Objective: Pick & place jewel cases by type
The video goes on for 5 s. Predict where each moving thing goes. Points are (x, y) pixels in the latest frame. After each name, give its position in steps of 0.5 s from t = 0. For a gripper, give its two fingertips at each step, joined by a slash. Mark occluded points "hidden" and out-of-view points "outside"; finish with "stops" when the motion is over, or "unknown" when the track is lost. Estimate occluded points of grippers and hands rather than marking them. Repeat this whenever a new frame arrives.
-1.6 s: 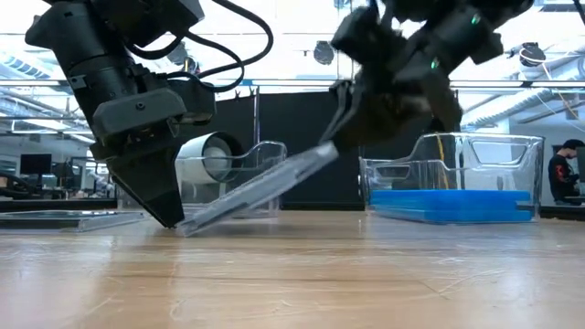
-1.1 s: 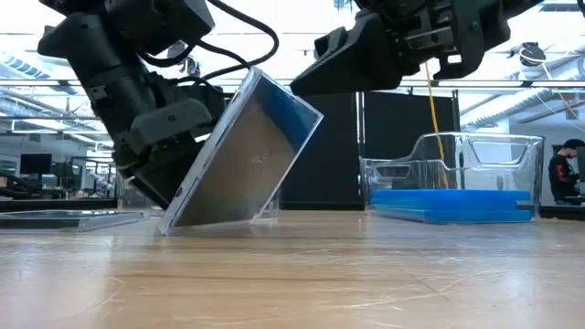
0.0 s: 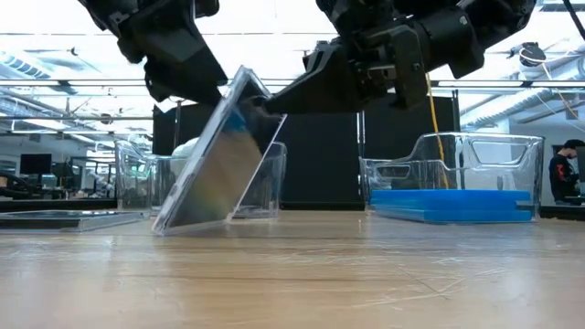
clear jewel case with black tray: (222, 154) (220, 181) (218, 209) (205, 224) (176, 219) (171, 202) (181, 178) (191, 154) (188, 155) (184, 156) (183, 156)
clear jewel case with black tray: (59, 220) (59, 220) (59, 220) (59, 220) (59, 220) (62, 220) (67, 221) (71, 221) (69, 221) stops
robot's left gripper: (229, 103)/(229, 82) (232, 100)/(233, 78) (193, 129)/(186, 109) (141, 190)/(141, 187) (134, 228)/(133, 233) (146, 225)/(148, 229) (169, 218)/(169, 214) (181, 180)/(179, 171) (193, 132)/(190, 118) (168, 71)/(138, 72) (207, 78)/(178, 93)
robot's right gripper: (265, 115)/(265, 115) (256, 92)/(256, 92) (275, 182)/(274, 182) (309, 250)/(308, 249) (272, 237)/(272, 236) (210, 136)/(211, 135) (206, 142)/(207, 141) stops

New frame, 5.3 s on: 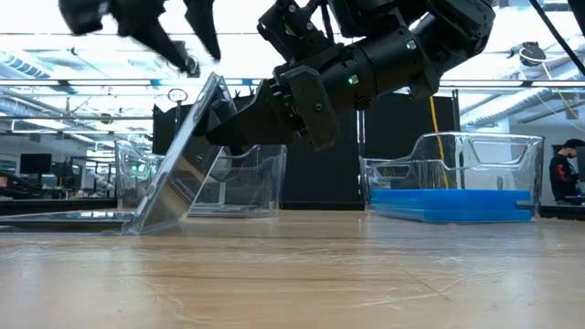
clear jewel case with black tray: (182, 156) (185, 159) (186, 162) (186, 162) (183, 160) (180, 158) (177, 157) (173, 155) stops
clear jewel case with black tray: (64, 221) (62, 221) (60, 221) (59, 221) (57, 221) (54, 222) (51, 222) stops
robot's left gripper: (224, 63)/(196, 76) (233, 91)/(201, 97) (247, 93)/(215, 100) (249, 101)/(215, 107) (254, 104)/(219, 110) (244, 106)/(211, 111) (233, 108)/(200, 111) (227, 109)/(193, 110) (225, 94)/(192, 97) (197, 96)/(161, 96) (203, 97)/(169, 95)
robot's right gripper: (208, 146)/(209, 145) (212, 152)/(212, 152) (213, 156)/(214, 156) (213, 156)/(214, 155) (215, 160)/(215, 159) (209, 144)/(209, 144) (204, 137)/(205, 137) (203, 140)/(204, 140) (200, 125)/(200, 125) (196, 114)/(196, 114) (194, 113)/(194, 112)

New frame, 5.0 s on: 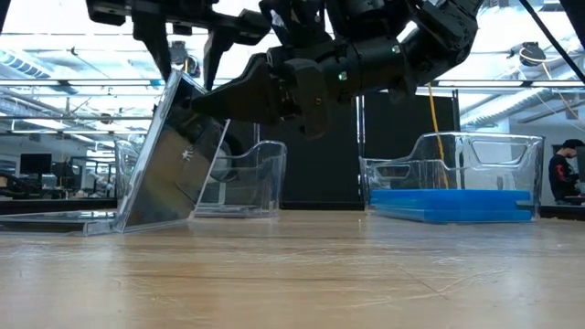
clear jewel case with black tray: (170, 154) (169, 154) (169, 154) (168, 154) (166, 153) (161, 152) (137, 169) (87, 211) stops
robot's left gripper: (203, 97)/(169, 95) (213, 9)/(210, 7) (243, 27)/(242, 25) (222, 38)/(221, 33) (223, 25)/(222, 21) (219, 33)/(217, 29) (160, 71)/(155, 69) (123, 118)/(118, 117) (45, 186)/(39, 187) (32, 189)/(27, 189) outside
robot's right gripper: (194, 113)/(194, 112) (195, 113)/(195, 112) (194, 109)/(195, 109) (196, 112)/(196, 111) (196, 147)/(195, 146) (181, 151)/(183, 143) (180, 151)/(183, 143) (180, 153)/(182, 145) (201, 203)/(200, 180) (183, 255)/(180, 222) (205, 195)/(203, 184)

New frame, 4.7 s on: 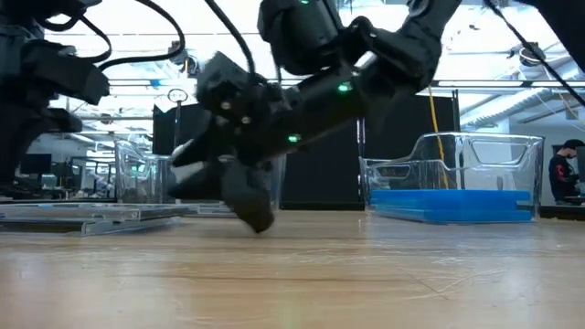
clear jewel case with black tray: (87, 211) (87, 211) (87, 211) (84, 210) (78, 207) (91, 166) (105, 174) (118, 160) (133, 143) (151, 133) (160, 133)
clear jewel case with black tray: (57, 225) (57, 225) (57, 225) (61, 224) (71, 223) (78, 190) (99, 227) (100, 227) (135, 228) (201, 237) (245, 252)
robot's left gripper: outside (18, 189)/(12, 190) outside outside (11, 235)/outside (31, 231)/outside (47, 227)/(6, 234) (95, 170)/(56, 164) (138, 152)/(111, 144) (152, 135)/(129, 115) (150, 126)/(135, 92)
robot's right gripper: (195, 236)/(195, 205) (209, 210)/(209, 209) (189, 232)/(189, 232) (188, 225)/(188, 225) (178, 249)/(178, 249) (147, 151)/(147, 151) (156, 157)/(156, 157) (151, 138)/(151, 138) (146, 118)/(146, 118) (143, 113)/(143, 113) (143, 110)/(143, 110)

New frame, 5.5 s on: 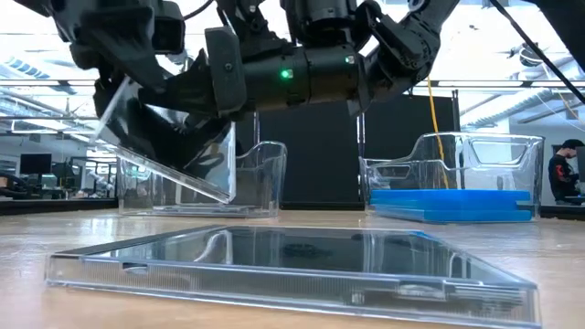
clear jewel case with black tray: (169, 133) (160, 127) (194, 71) (213, 38) (209, 68) (206, 119) (203, 158) (201, 159) (199, 161) (199, 162) (203, 152)
robot's left gripper: (174, 122)/(175, 88) (168, 109)/(166, 100) (174, 93)/(173, 91) (213, 18)/(213, 16) (198, 78)/(198, 77) (190, 136)/(191, 135) (195, 152)/(197, 150) (195, 150)/(197, 146) (192, 157)/(196, 147) (190, 160)/(198, 142) (211, 135)/(217, 121)
robot's right gripper: (143, 108)/(143, 108) (154, 85)/(154, 85) outside outside outside (363, 19)/(363, 19) stops

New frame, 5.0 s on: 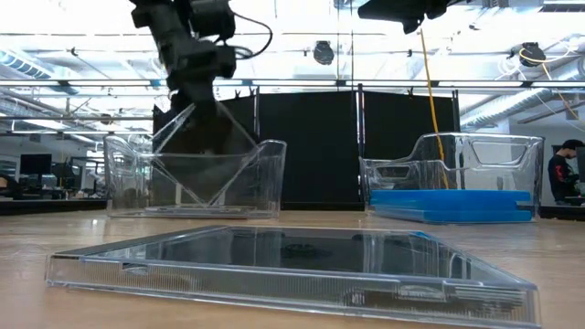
clear jewel case with black tray: (203, 153) (203, 148) (199, 153) (191, 160) (191, 163) (188, 177) (185, 191) (183, 202) stops
robot's left gripper: (210, 137)/(215, 124) (210, 127)/(214, 115) (207, 102)/(212, 94) (202, 54)/(209, 43) (207, 36)/(209, 18) (185, 30)/(174, 10) (178, 59)/(169, 44) (178, 61)/(168, 47) (175, 66)/(165, 55) (173, 69)/(161, 57) (181, 130)/(159, 105)
robot's right gripper: (362, 16)/(362, 16) (362, 23)/(362, 23) (360, 15)/(360, 15) (360, 18)/(360, 18) (322, 37)/(322, 37) (208, 102)/(208, 102) (200, 131)/(200, 131) (234, 147)/(234, 147) (213, 97)/(213, 97) (247, 96)/(247, 96) (486, 9)/(486, 9)

